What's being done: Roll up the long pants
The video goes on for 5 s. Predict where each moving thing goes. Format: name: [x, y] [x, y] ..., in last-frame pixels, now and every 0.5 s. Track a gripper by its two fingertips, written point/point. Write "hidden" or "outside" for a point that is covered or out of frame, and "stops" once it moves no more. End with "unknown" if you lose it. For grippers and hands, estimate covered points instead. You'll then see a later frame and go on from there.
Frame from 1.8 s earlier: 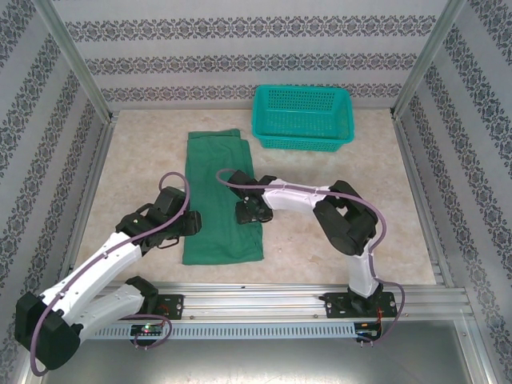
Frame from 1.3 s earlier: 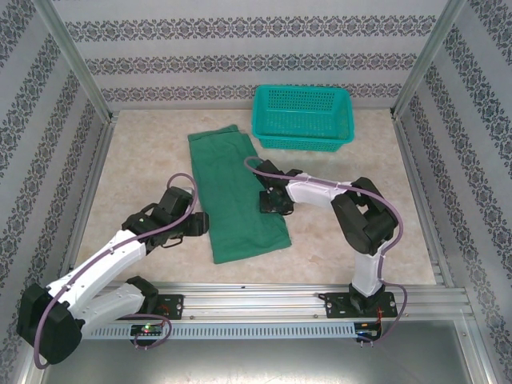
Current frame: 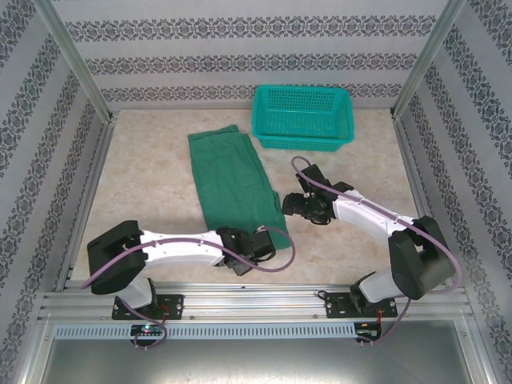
green long pants: [235, 195] [235, 195] [237, 194] [239, 192] [239, 191] [238, 189] [238, 186] [237, 185] [237, 183] [236, 188] [235, 192]
robot's left gripper: [236, 244]/[246, 261] [235, 252]/[236, 253] [251, 241]/[252, 241] [237, 231]/[238, 231] [237, 225]/[240, 226] [219, 215]/[228, 221] [231, 228]/[238, 240] [237, 227]/[243, 242] [230, 213]/[238, 228] [241, 233]/[242, 234] [242, 230]/[243, 230]
robot's right gripper: [289, 209]/[311, 214] [289, 208]/[311, 213] [292, 205]/[314, 211] [297, 202]/[309, 206] [279, 219]/[279, 219] [273, 217]/[273, 217] [275, 209]/[276, 209] [275, 208]/[275, 208] [274, 206]/[274, 206] [285, 195]/[286, 195] [297, 185]/[301, 186]

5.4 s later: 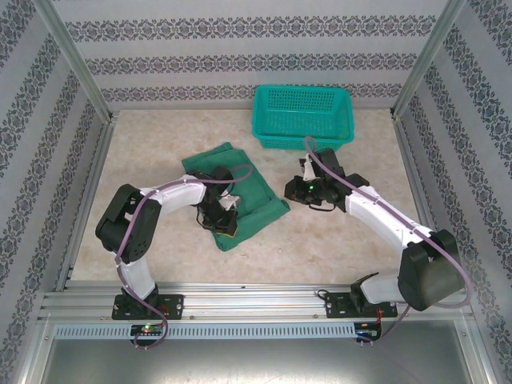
green long pants: [234, 196] [231, 192] [228, 189] [225, 185] [225, 185] [225, 184] [226, 180] [226, 177] [226, 177] [227, 179] [229, 184]
robot's left gripper: [231, 236]/[232, 236] [232, 234]/[233, 234] [232, 232]/[233, 233] [231, 213]/[238, 218] [215, 216]/[219, 219] [224, 216]/[231, 223] [223, 222]/[230, 231] [222, 219]/[230, 232] [222, 209]/[232, 233] [228, 223]/[232, 233] [241, 231]/[242, 232]
robot's right gripper: [285, 194]/[288, 194] [265, 208]/[268, 208] [255, 208]/[257, 208] [245, 199]/[246, 199] [246, 199]/[247, 199] [249, 199]/[250, 199] [250, 199]/[251, 199] [250, 198]/[251, 199] [251, 198]/[252, 199] [252, 199]/[253, 199] [267, 187]/[272, 189]

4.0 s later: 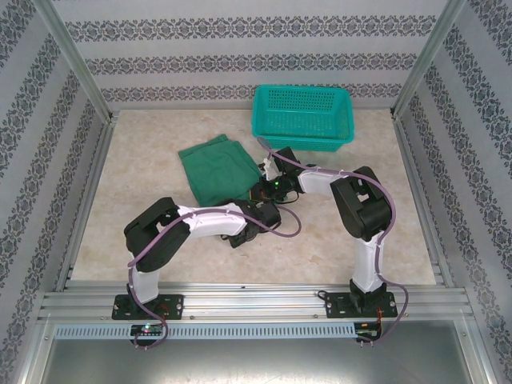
green long pants: [226, 177] [227, 179] [229, 184] [233, 191] [236, 199] [233, 199] [229, 196] [228, 196] [227, 194] [228, 190] [230, 185]
robot's left gripper: [222, 209]/[232, 233] [228, 223]/[232, 233] [242, 231]/[242, 233] [255, 236]/[256, 237] [245, 227]/[246, 226] [239, 224]/[244, 222] [237, 212]/[245, 217] [251, 222]/[259, 229] [240, 217]/[256, 240] [219, 206]/[237, 227] [213, 206]/[229, 224]
robot's right gripper: [251, 198]/[252, 199] [252, 199]/[253, 199] [267, 187]/[273, 189] [283, 175]/[289, 177] [271, 188]/[276, 189] [252, 196]/[256, 198] stops

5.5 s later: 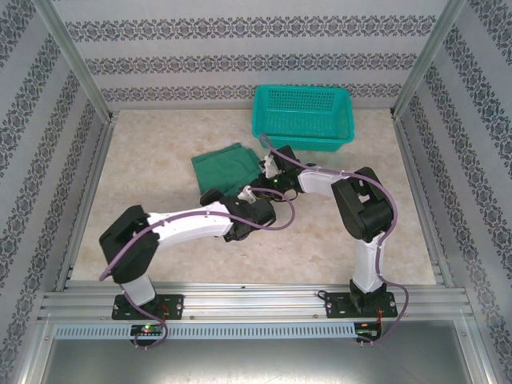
green long pants: [230, 178] [231, 176] [233, 174] [234, 172] [237, 174] [237, 174] [240, 176] [252, 195] [264, 213] [262, 212] [249, 206]
robot's left gripper: [209, 198]/[226, 216] [224, 212]/[230, 220] [220, 215]/[221, 215] [219, 214]/[226, 222] [221, 214]/[228, 228] [222, 203]/[229, 225] [223, 196]/[230, 212] [233, 209]/[237, 216] [250, 242]/[256, 249] [258, 238]/[264, 236] [247, 227]/[249, 223]
robot's right gripper: [249, 195]/[252, 196] [249, 195]/[252, 196] [249, 194]/[252, 196] [249, 194]/[252, 195] [255, 195]/[258, 196] [255, 195]/[258, 196] [256, 194]/[259, 195] [262, 191]/[266, 193] [285, 168]/[292, 171] [294, 177]/[303, 180] [278, 193]/[289, 196]

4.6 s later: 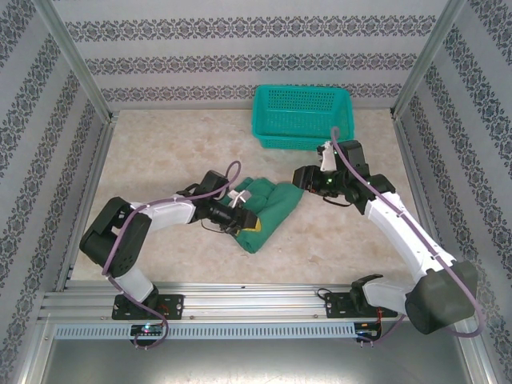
green long pants: [261, 211] [246, 205] [238, 202] [230, 198] [222, 194] [221, 194] [220, 193] [220, 193] [220, 193] [231, 196] [243, 199]
robot's left gripper: [256, 233]/[261, 229] [245, 227]/[248, 222] [242, 224]/[243, 219] [237, 220]/[238, 216] [212, 195]/[224, 193] [212, 213]/[231, 223] [226, 197]/[244, 215] [224, 206]/[241, 225] [224, 212]/[240, 230] [222, 215]/[226, 218] [244, 225]/[249, 228]
robot's right gripper: [293, 179]/[302, 182] [275, 196]/[285, 199] [258, 193]/[265, 195] [239, 190]/[240, 191] [235, 189]/[236, 190] [234, 190]/[234, 190] [234, 190]/[234, 190] [234, 190]/[234, 190] [234, 190]/[235, 190] [237, 190]/[238, 191] [259, 178]/[265, 181]

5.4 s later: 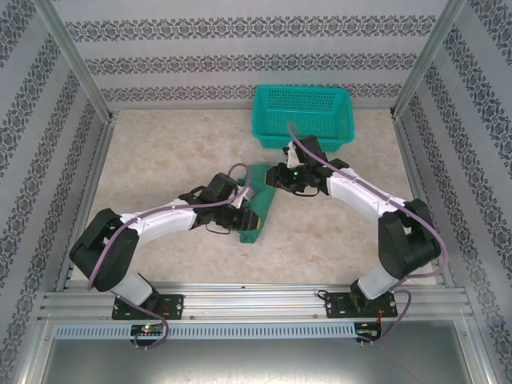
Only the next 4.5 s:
green long pants: [252, 201] [238, 200] [225, 200] [215, 198] [225, 194] [231, 190] [232, 189] [231, 190] [228, 191] [224, 192]
robot's left gripper: [253, 224]/[258, 225] [235, 213]/[237, 210] [211, 216]/[213, 212] [214, 226]/[218, 222] [227, 217]/[230, 213] [231, 215]/[233, 211] stops
robot's right gripper: [267, 181]/[274, 184] [273, 177]/[281, 180] [244, 188]/[257, 190] [223, 185]/[244, 186] [225, 192]/[247, 190] [229, 190]/[251, 187] [229, 188]/[250, 187] [227, 191]/[248, 189] [223, 192]/[242, 191] [217, 196]/[234, 194]

